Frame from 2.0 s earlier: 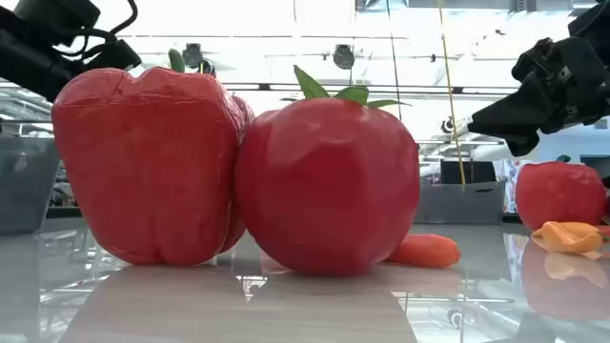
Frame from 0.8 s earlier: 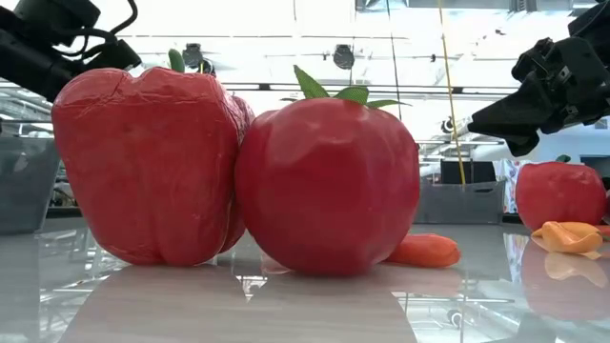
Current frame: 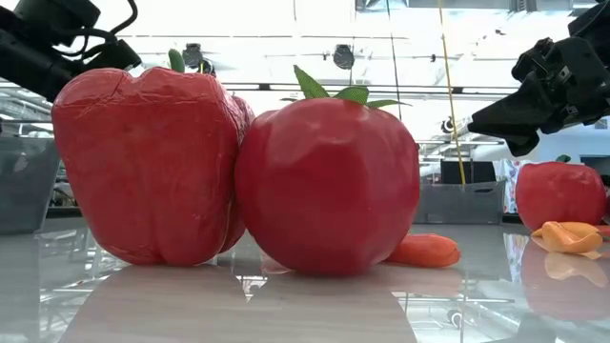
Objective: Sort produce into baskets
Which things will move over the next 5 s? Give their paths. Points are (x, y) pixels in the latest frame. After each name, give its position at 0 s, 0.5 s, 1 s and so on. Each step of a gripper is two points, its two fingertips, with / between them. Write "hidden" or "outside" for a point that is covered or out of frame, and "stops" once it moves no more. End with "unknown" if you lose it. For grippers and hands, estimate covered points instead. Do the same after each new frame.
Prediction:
robot's left gripper: (174, 135)/(175, 136) (174, 135)/(175, 136) (174, 135)/(175, 136) (174, 135)/(175, 136) (176, 131)/(178, 131) (193, 97)/(196, 87) (209, 50)/(209, 43) (231, 62)/(231, 54) (260, 74)/(262, 57) (259, 84)/(260, 66) (259, 85)/(260, 66)
robot's right gripper: (470, 121)/(466, 130) (470, 121)/(466, 130) (470, 121)/(466, 130) (470, 121)/(466, 130) (465, 116)/(463, 124) (458, 67)/(454, 81) (430, 25)/(426, 41) (454, 54)/(449, 67) (528, 115)/(501, 127) (574, 148)/(541, 158) (568, 194)/(537, 194)

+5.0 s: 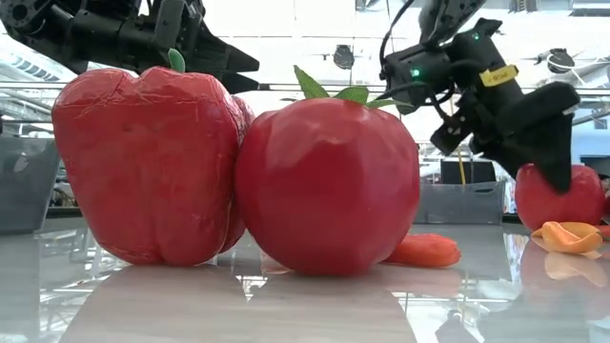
red bell pepper: (559, 198) (561, 187) (481, 139) (461, 150) (461, 178) (461, 200) stops
robot's left gripper: (259, 85)/(260, 66) (259, 85)/(260, 65) (259, 84)/(262, 63) (259, 86)/(261, 64) (259, 87)/(262, 65) (259, 88)/(262, 67) (259, 88)/(262, 67) (258, 93)/(261, 73) (258, 93)/(261, 73) (256, 101)/(258, 84) (255, 103)/(257, 86)
robot's right gripper: (568, 194)/(537, 194) (580, 195)/(553, 197) (473, 133)/(468, 131) (447, 166)/(451, 162) (455, 194)/(465, 190) (454, 189)/(463, 185) (408, 154)/(425, 153) (331, 131)/(338, 134) (309, 148)/(295, 141) (310, 176)/(299, 169) (314, 189)/(304, 185)

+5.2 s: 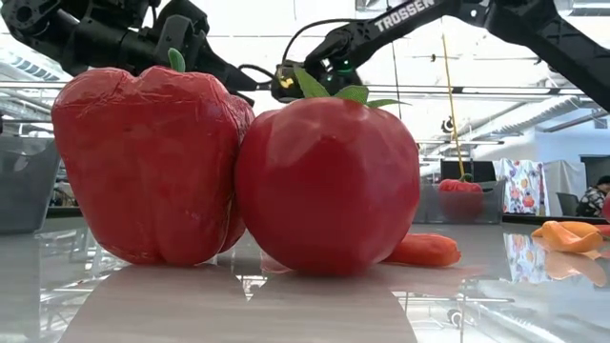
red bell pepper: hidden hidden hidden hidden hidden (387, 129) (402, 143) (420, 162) (415, 160) (416, 161) (418, 178)
robot's right gripper: (308, 197)/(299, 191) (307, 198)/(301, 193) (309, 199)/(305, 194) (324, 196)/(319, 194) (346, 172)/(344, 174) (369, 143)/(372, 149) (399, 141)/(409, 143) (409, 161)/(419, 161) (405, 160)/(414, 160) stops

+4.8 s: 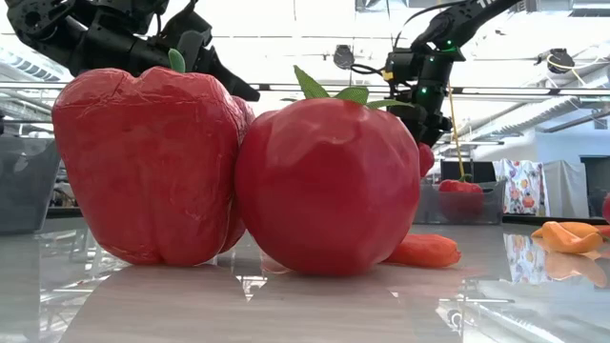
red bell pepper: (416, 161) (422, 203) stops
red bell pepper: (152, 165) (152, 165) (152, 165) (152, 165) (152, 165) (152, 165) (152, 165) (152, 165) (154, 165) (147, 166) (177, 183)
red tomato with green leaves: (327, 186) (327, 186) (327, 186) (327, 186) (327, 186) (327, 186) (327, 186) (327, 186) (327, 186) (327, 188) (555, 172)
robot's left gripper: (253, 110)/(260, 96) (253, 109)/(261, 95) (252, 114)/(262, 92) (248, 126)/(254, 110) (255, 88)/(262, 74) (249, 48)/(238, 2) outside outside outside stops
robot's right gripper: (403, 160)/(416, 161) (404, 160)/(418, 161) (408, 137)/(424, 147) (409, 96)/(420, 120) (327, 60)/(342, 92) outside outside outside/(196, 45) (116, 58)/(202, 98) (94, 135)/(188, 147) (131, 166)/(203, 172)

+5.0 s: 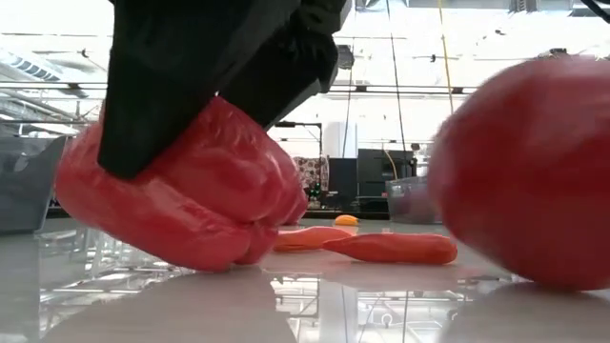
red bell pepper: (177, 183) (251, 47) (316, 95) (382, 144) (420, 174) hidden hidden hidden hidden hidden hidden
red tomato with green leaves: (555, 172) (553, 183) (533, 184) (514, 184) (515, 185) (510, 184) (479, 181) (481, 182) (486, 183) (477, 181) (479, 183)
small red-orange pepper: (393, 248) (393, 248) (385, 248) (378, 248) stops
robot's left gripper: outside (198, 2)/outside (198, 4)/outside (196, 16)/outside (204, 26)/outside (213, 36)/outside (212, 36)/outside (212, 36)/outside (211, 36)/outside (212, 40)/outside (215, 50)/(190, 7)
robot's right gripper: (131, 166)/(203, 172) (227, 27)/(255, 56) (344, 33)/(359, 32) (395, 134)/(415, 129) (398, 171)/(419, 168) (396, 161)/(421, 158) (376, 106)/(400, 125) (463, 2)/(486, 63) outside outside outside

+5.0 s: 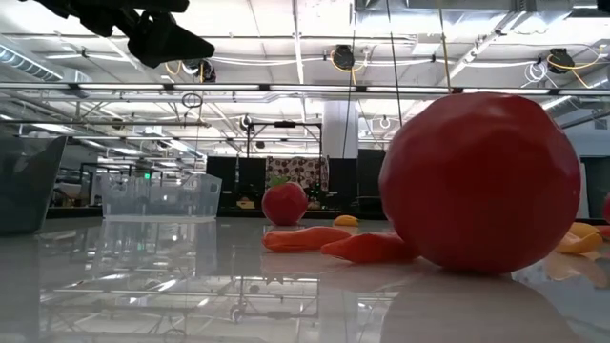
robot's left gripper: (215, 50)/(190, 7) (215, 50)/(190, 8) (215, 49)/(190, 7) (226, 48)/(208, 9) (235, 59)/(226, 33) (233, 68)/(222, 46) (233, 68)/(222, 46) (233, 68)/(222, 46) (233, 68)/(222, 46) (233, 67)/(219, 39) (254, 43)/outside
robot's right gripper: outside outside outside (478, 90)/(515, 97) (438, 136)/(467, 130) (439, 168)/(468, 162) (435, 174)/(464, 169) (432, 177)/(463, 167) (404, 130)/(437, 131) (366, 69)/(396, 92) (429, 81)/(462, 123)

